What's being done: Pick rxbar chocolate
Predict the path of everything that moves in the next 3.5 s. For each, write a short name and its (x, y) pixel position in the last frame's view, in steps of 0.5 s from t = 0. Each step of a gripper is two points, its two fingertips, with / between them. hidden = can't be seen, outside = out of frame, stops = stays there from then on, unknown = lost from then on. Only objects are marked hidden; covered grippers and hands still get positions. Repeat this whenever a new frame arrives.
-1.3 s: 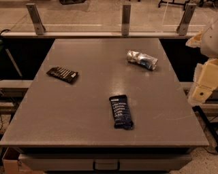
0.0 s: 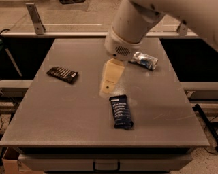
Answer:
black chocolate RXBAR: (62, 74) (62, 74) (62, 74) (62, 74) (62, 74) (62, 74) (61, 71) (57, 61)
robot gripper: (104, 95)/(110, 46) (75, 94)/(86, 49) (60, 93)/(73, 53) (55, 91)/(69, 58) (56, 87)/(68, 62) (60, 81)/(67, 67) (60, 77)/(65, 67) (57, 67)/(61, 57)

